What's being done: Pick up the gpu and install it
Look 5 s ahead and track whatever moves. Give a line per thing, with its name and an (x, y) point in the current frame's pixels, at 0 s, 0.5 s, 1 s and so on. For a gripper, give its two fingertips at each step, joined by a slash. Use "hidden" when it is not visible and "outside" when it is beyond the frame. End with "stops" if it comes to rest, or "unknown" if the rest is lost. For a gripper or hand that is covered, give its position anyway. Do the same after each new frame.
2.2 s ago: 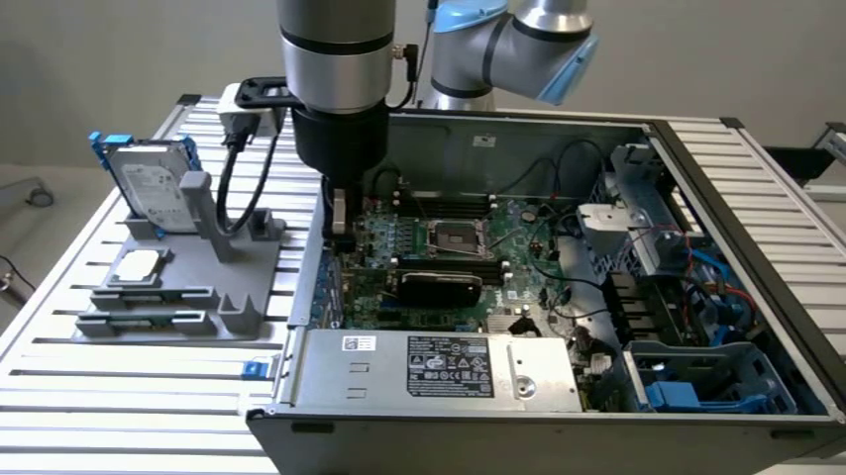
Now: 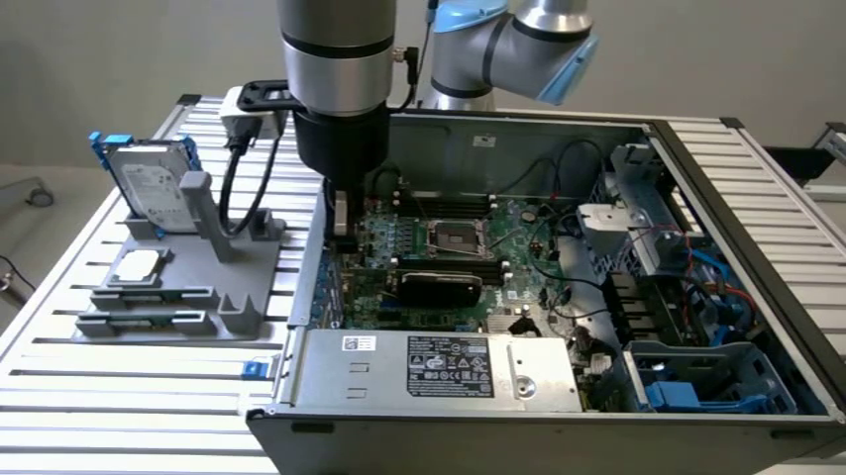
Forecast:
gripper: (348, 249)/(348, 249) (348, 249)/(348, 249) (348, 248)/(348, 249) (347, 249)/(347, 249) (347, 249)/(347, 249) (347, 249)/(347, 250) (347, 251)/(347, 251) (347, 247)/(347, 247) (357, 242)/(357, 242) (373, 240)/(373, 240) (387, 238)/(387, 238)

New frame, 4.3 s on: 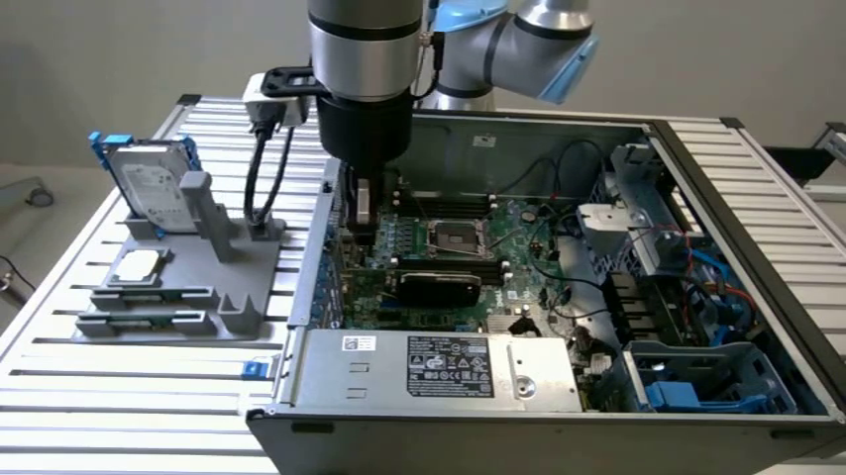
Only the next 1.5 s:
gripper: (366, 241)/(366, 241) (382, 239)/(382, 239) (394, 236)/(395, 236) (401, 236)/(401, 236)

